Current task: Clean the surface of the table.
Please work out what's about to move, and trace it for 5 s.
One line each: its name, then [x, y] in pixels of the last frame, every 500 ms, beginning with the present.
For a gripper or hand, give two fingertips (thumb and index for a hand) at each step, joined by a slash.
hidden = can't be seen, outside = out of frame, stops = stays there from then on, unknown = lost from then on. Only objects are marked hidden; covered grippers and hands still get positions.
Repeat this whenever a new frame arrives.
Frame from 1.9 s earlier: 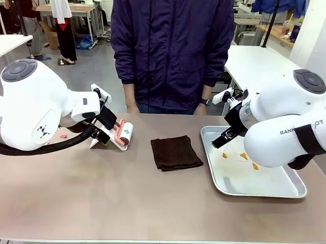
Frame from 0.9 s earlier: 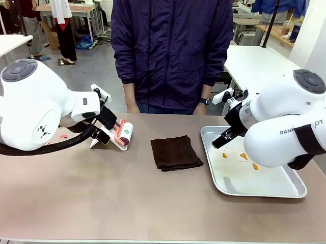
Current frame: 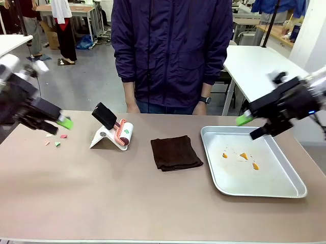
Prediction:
robot's left gripper: [69, 126]/[57, 131] outside outside outside outside [22, 62]/[25, 80] [85, 79]/[73, 89] [90, 94]/[76, 102] [94, 100]/[79, 108] [101, 108]/[85, 115] [105, 113]/[89, 121]
robot's right gripper: [253, 136]/[241, 120] [309, 125]/[314, 97] outside outside outside [286, 113]/[274, 94] [231, 120]/[210, 116] [207, 132]/[186, 129] [207, 132]/[187, 128] [204, 140]/[183, 137] [194, 141]/[173, 140]

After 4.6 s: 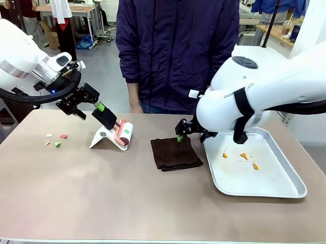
lint roller with black handle: [115, 125] [115, 125] [115, 125] [115, 125] [115, 125] [115, 124] [116, 121] [113, 104] [83, 94] [41, 111] [6, 133]
dark brown cloth: [175, 154] [175, 154] [175, 154] [175, 154] [174, 154] [173, 154] [173, 154] [185, 135] [201, 130] [232, 134] [272, 135]
robot's left gripper: [103, 110]/[87, 117] [106, 113]/[90, 121] [108, 113]/[92, 122] [105, 118]/[100, 121] [104, 116]/[104, 116] [106, 114]/[103, 116] [105, 110]/[102, 113] [98, 94]/[97, 97] [65, 85]/[66, 92] [17, 101]/[19, 107] outside
robot's right gripper: [201, 141]/[180, 139] [193, 142]/[172, 141] [194, 147]/[173, 147] [188, 148]/[177, 148] [184, 148]/[174, 147] [179, 148]/[176, 147] [179, 147]/[176, 146] [182, 123]/[180, 121] [197, 118]/[197, 115] [232, 121]/[232, 118] [284, 125]/[285, 121]

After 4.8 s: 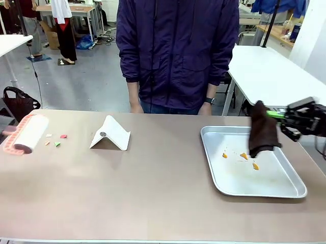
lint roller with black handle: [9, 131] [2, 137] stops
dark brown cloth: [263, 131] [284, 141] [283, 143] [283, 143] [283, 143] [283, 143] [283, 143] [279, 143] [275, 144] [271, 144] [265, 149]
hand on the right: [198, 116]/[203, 122] [198, 116]/[202, 122] [198, 116]/[202, 122] [198, 116]/[202, 122] [196, 114]/[200, 119] [207, 101]/[217, 111] [215, 100]/[231, 113] [216, 101]/[233, 114] [215, 101]/[232, 114] [215, 101]/[231, 114] [205, 99]/[214, 109]
robot's right gripper: [268, 119]/[269, 116] [287, 130]/[288, 127] [286, 132]/[287, 128] [286, 132]/[287, 128] [286, 132]/[287, 128] [286, 132]/[287, 128] [286, 132]/[287, 128] [286, 132]/[287, 128] [282, 135]/[283, 131] [274, 133]/[273, 131] [267, 143]/[265, 141]

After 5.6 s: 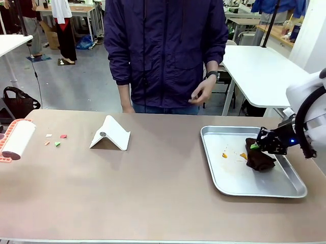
dark brown cloth: [259, 156] [244, 153] [232, 151] [236, 152] [246, 155] [262, 161] [264, 152] [276, 138] [314, 140] [318, 145] [311, 145]
hand on the left: [135, 117]/[130, 123] [130, 121]/[124, 126] [127, 126]/[122, 131] [126, 123]/[121, 129] [127, 120]/[122, 125] [135, 118]/[130, 123] [141, 116]/[136, 122] stops
hand on the right: [192, 98]/[189, 101] [196, 116]/[199, 120] [198, 122]/[201, 127] [198, 120]/[202, 125] [199, 117]/[203, 122] [202, 117]/[206, 122] [204, 117]/[209, 123] stops
robot's right gripper: [254, 150]/[252, 148] [238, 148]/[236, 146] [224, 147]/[222, 145] [225, 147]/[223, 145] [244, 151]/[241, 150] [261, 157]/[258, 155] [261, 149]/[259, 147] [278, 127]/[278, 124] [322, 130]/[323, 127] [324, 134]/[325, 131] [322, 135]/[324, 131]

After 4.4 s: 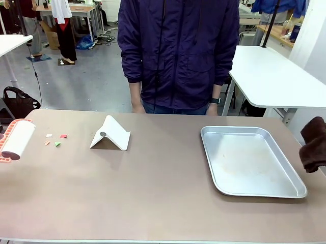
dark brown cloth: [318, 145] [317, 144] [288, 149] [259, 153] [235, 156] [231, 155] [239, 157] [254, 159] [262, 159] [264, 156] [285, 152]
robot's right gripper: [325, 135]/outside [323, 134]/[325, 131] [293, 133]/[294, 129] [257, 136]/[256, 133] [230, 148]/[228, 146] [223, 150]/[221, 148] [232, 150]/[230, 148] [251, 153]/[248, 151] [265, 158]/[263, 155] [266, 153]/[265, 151] [282, 130]/[283, 127]

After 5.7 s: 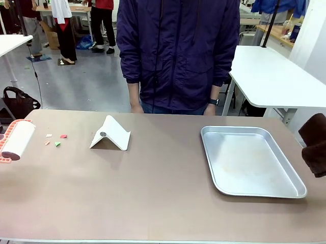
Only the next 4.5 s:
lint roller with black handle: [2, 137] [2, 137] [2, 137] [2, 137] [4, 136] [14, 131] [20, 130] [29, 135] [39, 133] [47, 131]
robot's left gripper: outside outside outside outside outside outside outside [8, 130]/[6, 135] [21, 129]/[19, 133] [33, 126]/[31, 130]

